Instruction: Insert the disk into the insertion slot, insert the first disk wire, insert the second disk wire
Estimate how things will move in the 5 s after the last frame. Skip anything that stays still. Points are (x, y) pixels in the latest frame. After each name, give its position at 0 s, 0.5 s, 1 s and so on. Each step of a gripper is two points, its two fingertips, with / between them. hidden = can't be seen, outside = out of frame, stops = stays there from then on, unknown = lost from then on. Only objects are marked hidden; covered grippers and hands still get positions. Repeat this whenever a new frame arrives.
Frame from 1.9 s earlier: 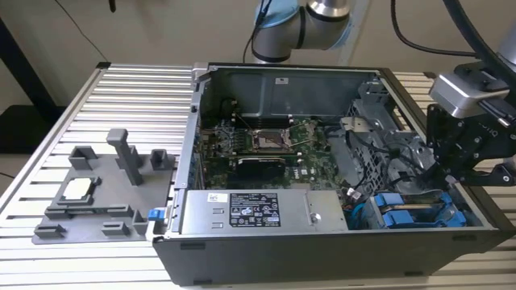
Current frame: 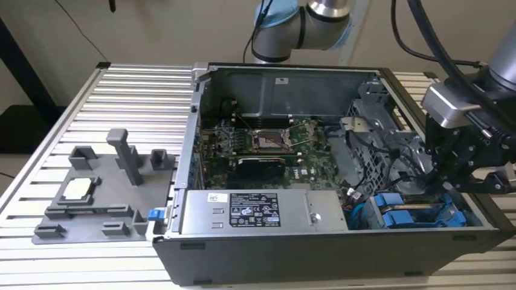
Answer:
gripper: (432, 186)/(436, 192) (430, 187)/(434, 193) (429, 189)/(433, 194) (428, 190)/(432, 195) (427, 191)/(431, 196) (426, 192)/(430, 197) (426, 193)/(430, 198) (425, 194)/(428, 200) (424, 194)/(428, 201) (423, 189)/(432, 203) (430, 182)/(440, 196)

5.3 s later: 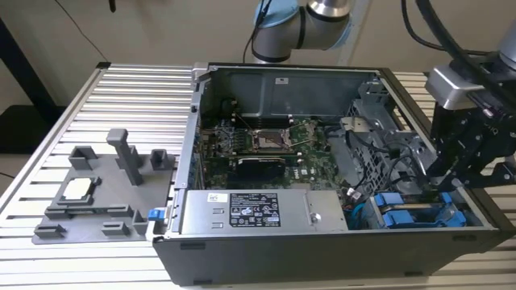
gripper: (435, 176)/(445, 190) (444, 166)/(455, 180) (448, 161)/(460, 175) (447, 158)/(458, 172) (439, 148)/(450, 161) (432, 140)/(442, 153) (422, 143)/(432, 155) (409, 145)/(418, 157) (396, 148)/(404, 160) (388, 150)/(396, 162) (387, 152)/(396, 164)

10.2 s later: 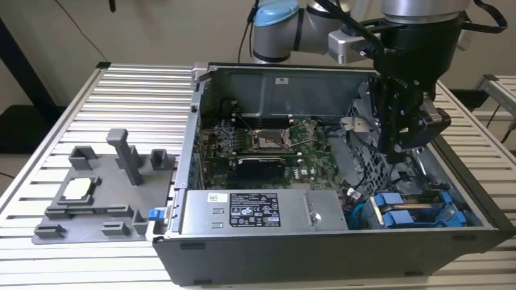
black disk data cable: (373, 147) (373, 148) (374, 148) (374, 148) (374, 148) (374, 148) (377, 149) (380, 150) (383, 152) (386, 154) (389, 156)
gripper: (385, 152)/(394, 163) (387, 154)/(392, 161) (388, 155)/(392, 160) (389, 156)/(391, 159) (389, 156)/(391, 159) (389, 156)/(391, 159) (391, 158)/(393, 160) (398, 163)/(401, 166) (406, 170)/(408, 173) (414, 178)/(416, 181) (417, 181)/(419, 184)

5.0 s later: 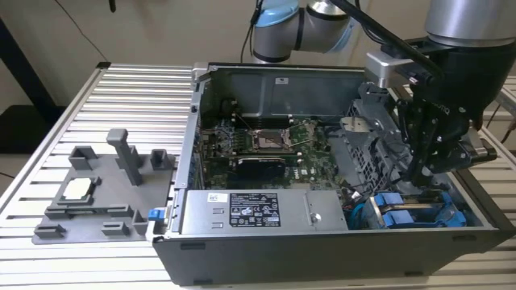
gripper: (417, 181)/(419, 184) (413, 176)/(415, 179) (407, 168)/(409, 171) (403, 162)/(405, 165) (406, 167)/(408, 170) (409, 173)/(411, 177) (413, 178)/(415, 182) (417, 182)/(419, 185) stops

